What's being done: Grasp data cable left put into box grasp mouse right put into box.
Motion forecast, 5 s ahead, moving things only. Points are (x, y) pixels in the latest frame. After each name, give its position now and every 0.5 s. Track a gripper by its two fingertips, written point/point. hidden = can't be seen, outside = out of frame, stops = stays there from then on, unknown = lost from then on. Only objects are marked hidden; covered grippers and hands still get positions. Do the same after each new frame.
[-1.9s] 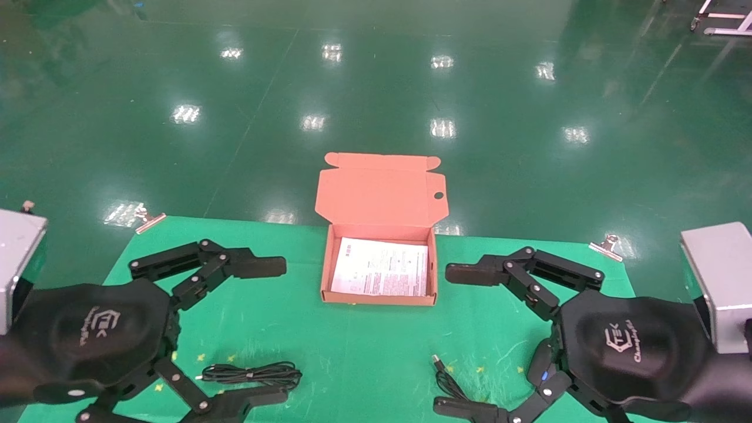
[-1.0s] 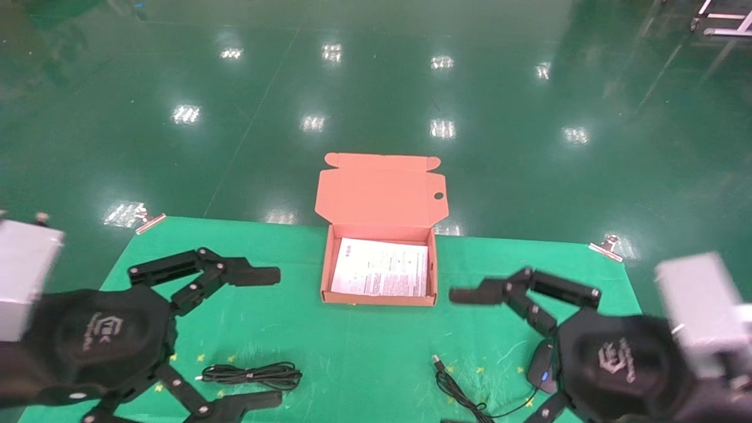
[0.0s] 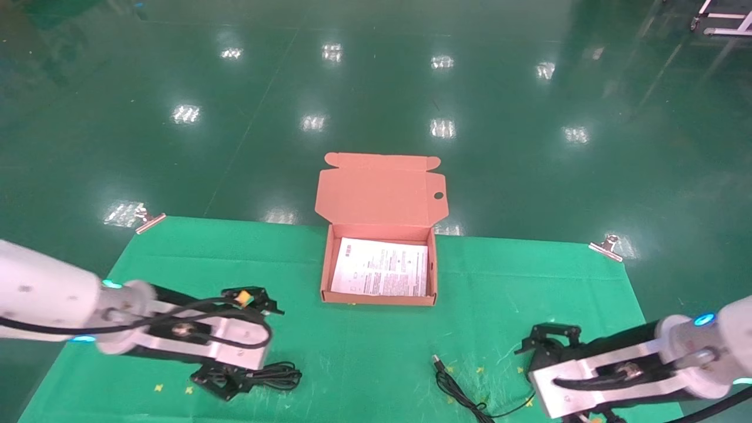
coiled black data cable: (251, 375) (251, 375) (251, 375) (251, 375) (251, 375) (254, 374) (260, 371) (257, 370) (272, 240) (284, 134) (280, 129)
black wired mouse: (546, 365) (546, 365) (546, 365) (546, 365) (546, 365) (546, 365) (546, 365) (546, 365) (477, 260) (415, 176) (389, 178)
robot's left gripper: (252, 385)/(272, 331) (239, 405)/(254, 354) (250, 403)/(252, 356) (250, 398)/(251, 352) (251, 395)/(252, 352) (252, 390)/(253, 359) (253, 381)/(254, 369) (249, 365)/(249, 360) (246, 252)/(246, 248) (276, 137)/(275, 132) (277, 116)/(276, 111)
robot's right gripper: outside/(521, 370) outside/(518, 376) outside/(499, 376) outside/(479, 382) outside/(476, 384) (467, 419)/(473, 391) (468, 409)/(470, 400) (480, 372)/(481, 369) (511, 239)/(514, 236) (434, 103)/(437, 100) (384, 80)/(386, 76)

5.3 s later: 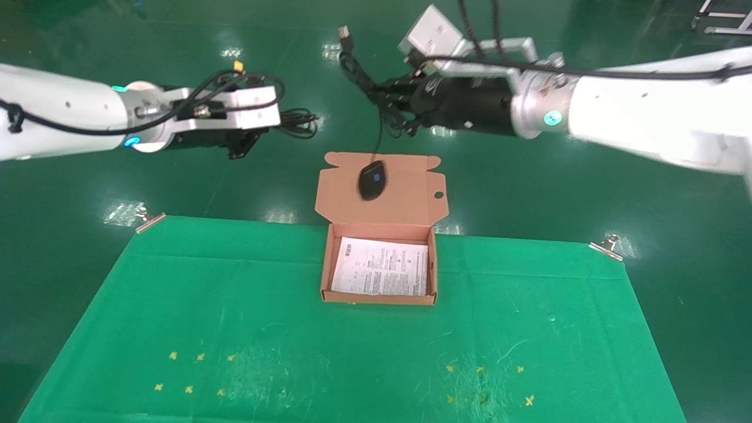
coiled black data cable: (277, 126) (242, 170) (228, 177) (228, 177) (228, 177) (252, 191) (304, 212) (366, 239) (383, 258) stops
black wired mouse: (372, 180) (381, 235) (351, 260) (365, 281) stops
robot's left gripper: (261, 133)/(260, 128) (226, 171)/(226, 167) (212, 180)/(212, 176) (212, 181)/(212, 176) (212, 181)/(211, 176) (228, 190)/(228, 186) (298, 213)/(298, 209) (361, 242)/(361, 238) (378, 250)/(378, 246) (378, 249)/(378, 241) (353, 174)/(350, 151)
robot's right gripper: (370, 103)/(372, 100) (355, 159)/(357, 156) (358, 207)/(360, 204) (379, 247)/(380, 244) (378, 248)/(379, 244) (384, 244)/(387, 233) (429, 217)/(441, 191) (489, 212)/(513, 176) (505, 219)/(532, 178) (506, 217)/(533, 176) (523, 169)/(554, 124)

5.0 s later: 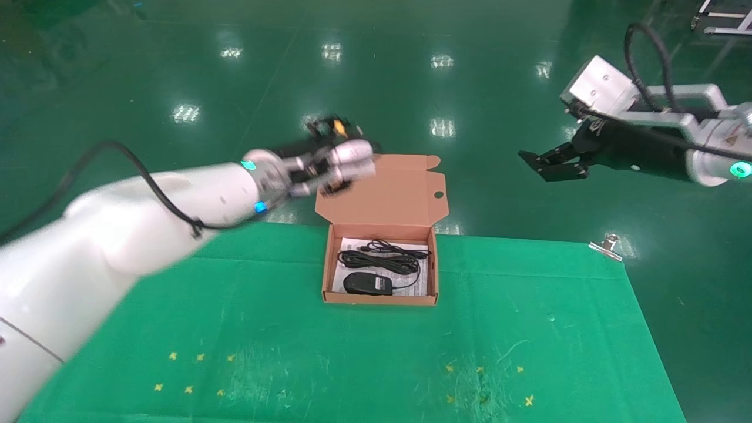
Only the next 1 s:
robot's left gripper: (353, 174)/(350, 151) (332, 182)/(320, 144) (331, 233)/(312, 192)
robot's right gripper: (523, 169)/(554, 124) (511, 195)/(540, 150) (477, 247)/(501, 202)

